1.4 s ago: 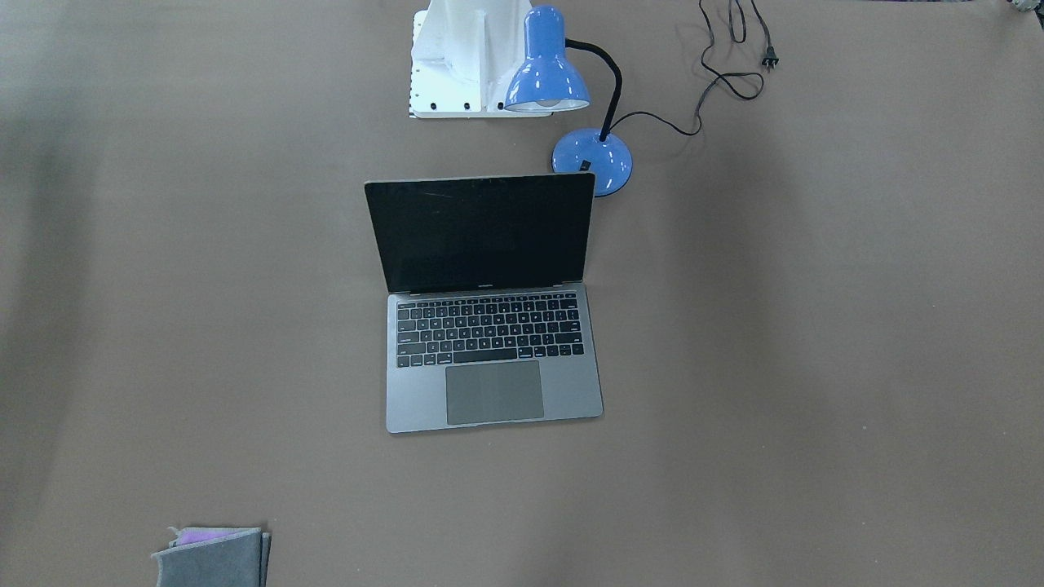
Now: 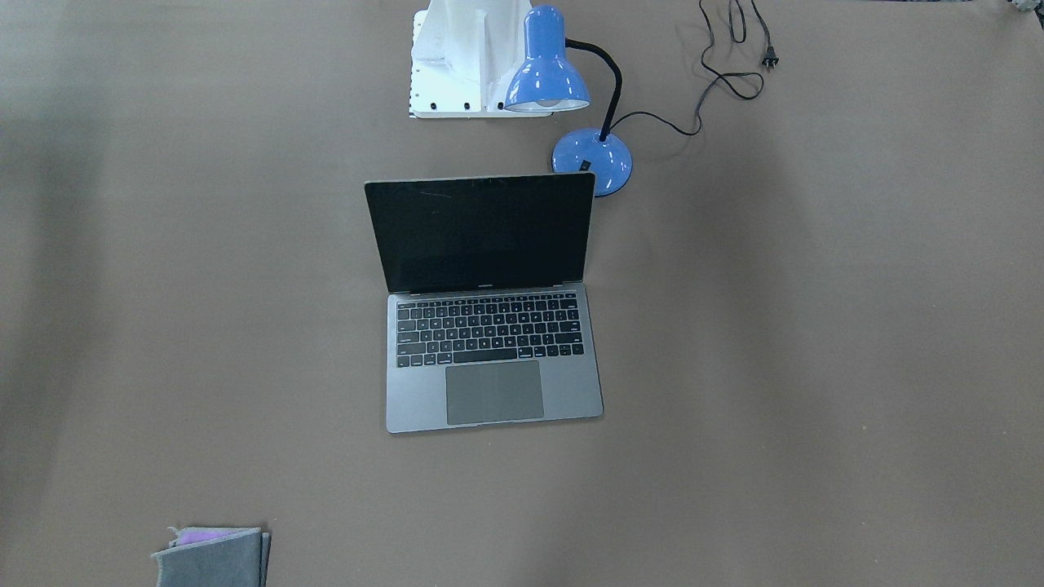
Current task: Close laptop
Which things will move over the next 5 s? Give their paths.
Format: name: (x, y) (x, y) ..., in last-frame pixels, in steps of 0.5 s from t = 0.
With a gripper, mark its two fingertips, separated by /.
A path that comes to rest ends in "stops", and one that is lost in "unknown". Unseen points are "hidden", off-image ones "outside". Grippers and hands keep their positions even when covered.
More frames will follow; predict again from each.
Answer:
silver laptop: (486, 302) (486, 302) (486, 302) (486, 302) (486, 302) (486, 302) (486, 303) (486, 305) (489, 323) (491, 341) (493, 356)
robot's left gripper: outside/(1012, 176) (867, 171)/(812, 166) (689, 150)/(661, 148) (618, 143)/(618, 143) (585, 164)/(585, 164) (581, 169)/(581, 169) (577, 174)/(577, 174) (578, 183)/(578, 183) (585, 223)/(585, 223) (592, 285)/(592, 285) (593, 343)/(593, 343)
robot's right gripper: outside (60, 162)/outside (210, 145)/(190, 149) (332, 116)/(332, 116) (364, 129)/(364, 129) (371, 155)/(371, 155) (374, 171)/(374, 171) (381, 188)/(381, 188) (379, 224)/(379, 224) (385, 286)/(385, 286) (399, 347)/(399, 347)

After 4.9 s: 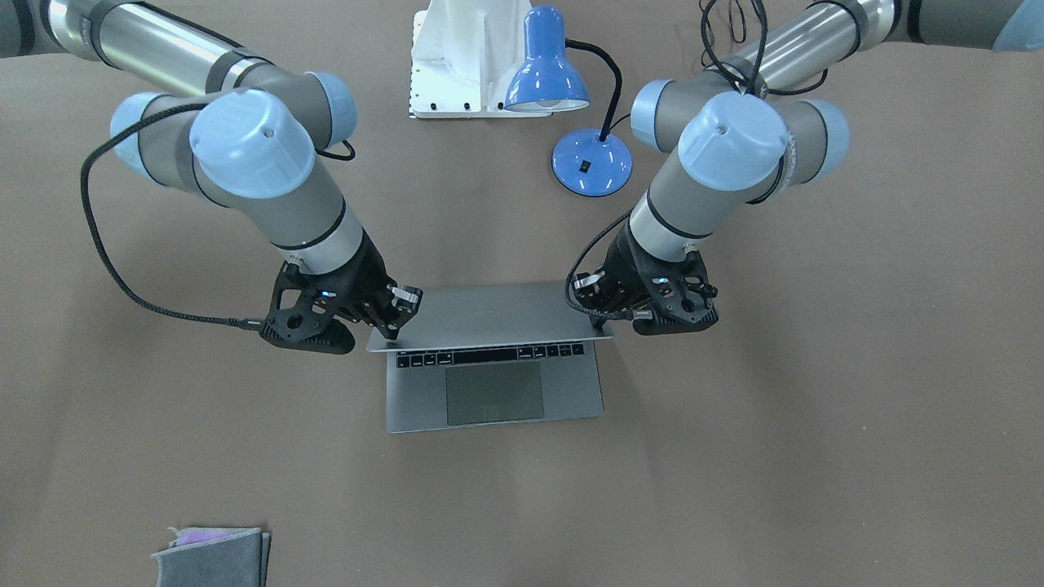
robot's left gripper: (593, 333)/(593, 333) (595, 379)/(595, 379) (588, 396)/(588, 396) (584, 395)/(584, 395) (594, 381)/(594, 381) (753, 323)/(753, 323) (930, 261)/(930, 261) outside outside outside outside
robot's right gripper: (395, 338)/(395, 338) (408, 381)/(408, 381) (405, 400)/(405, 400) (406, 401)/(406, 401) (382, 395)/(382, 395) (202, 363)/(202, 363) (5, 297)/(5, 297) outside outside outside outside

